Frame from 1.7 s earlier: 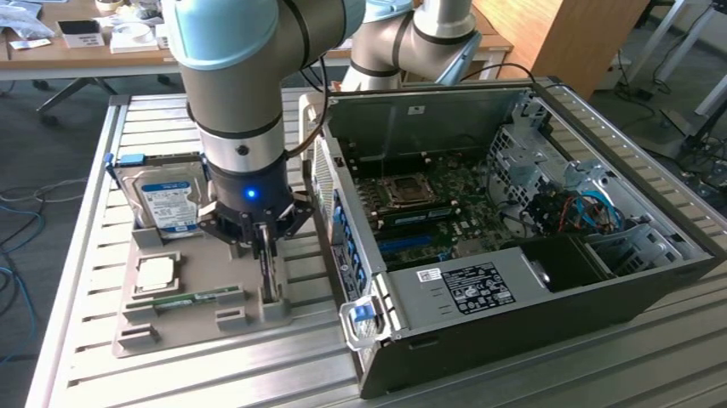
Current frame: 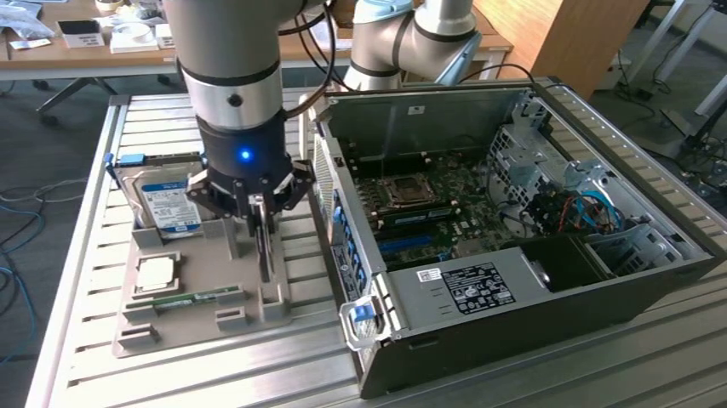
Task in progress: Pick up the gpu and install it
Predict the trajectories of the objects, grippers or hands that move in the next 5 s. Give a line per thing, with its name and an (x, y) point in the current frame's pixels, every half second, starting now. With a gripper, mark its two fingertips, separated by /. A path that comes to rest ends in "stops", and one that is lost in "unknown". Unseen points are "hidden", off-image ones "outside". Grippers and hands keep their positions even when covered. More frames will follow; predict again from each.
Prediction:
graphics card: (262, 237) (262, 233) (261, 228) (260, 223) (259, 218) (259, 212) (258, 206) (257, 198) (256, 190) (255, 183) (254, 178)
gripper: (269, 230)/(255, 232) (269, 226)/(254, 227) (268, 220)/(254, 222) (267, 215)/(253, 217) (267, 209)/(252, 211) (266, 205)/(251, 207) (265, 199)/(250, 200) (264, 190)/(249, 192) (263, 182)/(247, 184) (262, 175)/(246, 176) (262, 169)/(245, 171)

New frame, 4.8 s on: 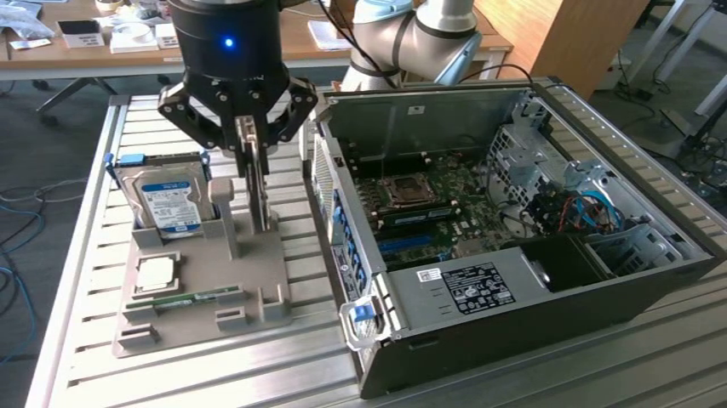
graphics card: (254, 179) (254, 178) (254, 176) (253, 173) (253, 166) (252, 159) (251, 153) (250, 148) stops
gripper: (262, 171)/(245, 173) (262, 169)/(245, 171) (262, 169)/(245, 171) (261, 166)/(244, 168) (260, 160)/(243, 161) (260, 153)/(242, 155) (259, 147)/(241, 148) (258, 141)/(240, 142) stops

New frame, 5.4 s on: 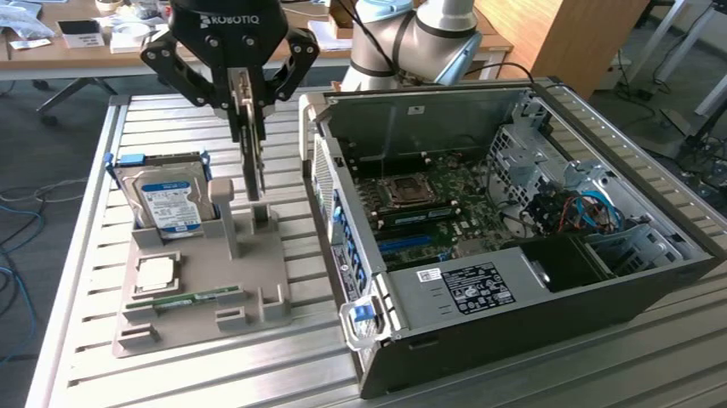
graphics card: (249, 141) (248, 136) (248, 133) (259, 131) (277, 130) (293, 129) (307, 128) (319, 127) (332, 127) (345, 126) (361, 124)
gripper: (258, 136)/(239, 138) (257, 129)/(238, 130) (257, 128)/(238, 129) (265, 127)/(246, 128) (282, 125)/(264, 127) (297, 124)/(280, 125) (310, 123)/(293, 124) (322, 122)/(305, 123) (332, 121)/(316, 122) (345, 120)/(328, 121) (360, 118)/(344, 119)

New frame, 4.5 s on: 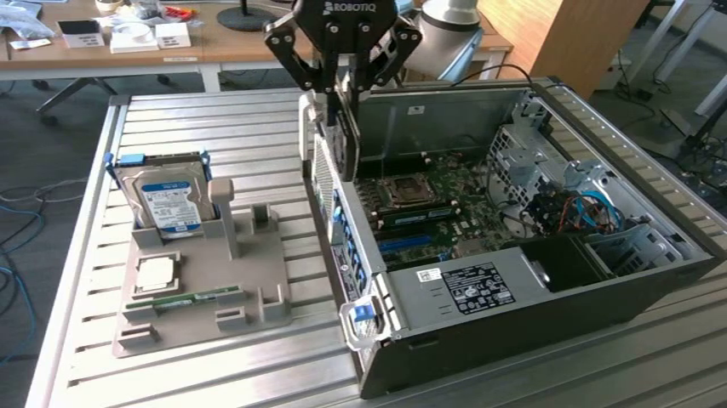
graphics card: (345, 126) (361, 124) (379, 123) (398, 121) (411, 120) (423, 118) (435, 117) (445, 115) (454, 115) (461, 114) (465, 114)
gripper: (345, 120)/(328, 121) (360, 118)/(344, 119) (377, 117)/(361, 118) (394, 115)/(379, 116) (409, 114)/(394, 115) (422, 112)/(407, 113) (434, 111)/(420, 112) (445, 110)/(431, 111) (454, 109)/(440, 110) (463, 109)/(449, 109) (471, 108)/(457, 109)

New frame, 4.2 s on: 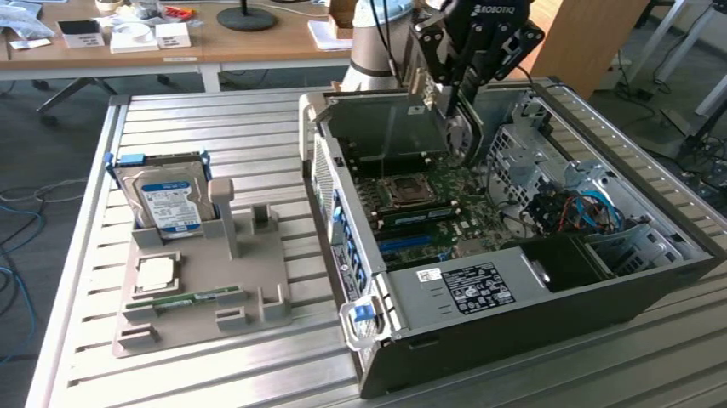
graphics card: (458, 114) (462, 114) (467, 114) (471, 113) (480, 112) (489, 111) (498, 110) (506, 110) (512, 109) stops
gripper: (458, 109)/(444, 110) (466, 108)/(452, 109) (473, 108)/(459, 109) (473, 108)/(460, 109) (478, 107)/(464, 108) (489, 106)/(476, 107) (500, 106)/(488, 106) (511, 105)/(499, 106) (518, 104)/(506, 105) stops

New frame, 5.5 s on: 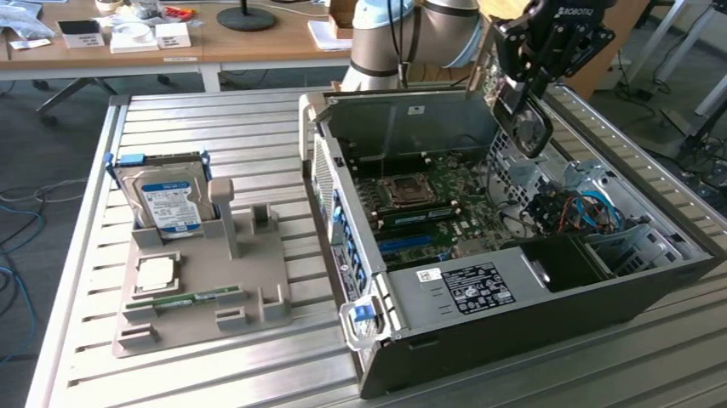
graphics card: (519, 109) (531, 108) (538, 107) (540, 107) (540, 107) (539, 107) (539, 107) (537, 106) (534, 105) stops
gripper: (525, 104)/(512, 104) (537, 103)/(524, 104) (548, 102)/(536, 103) stops

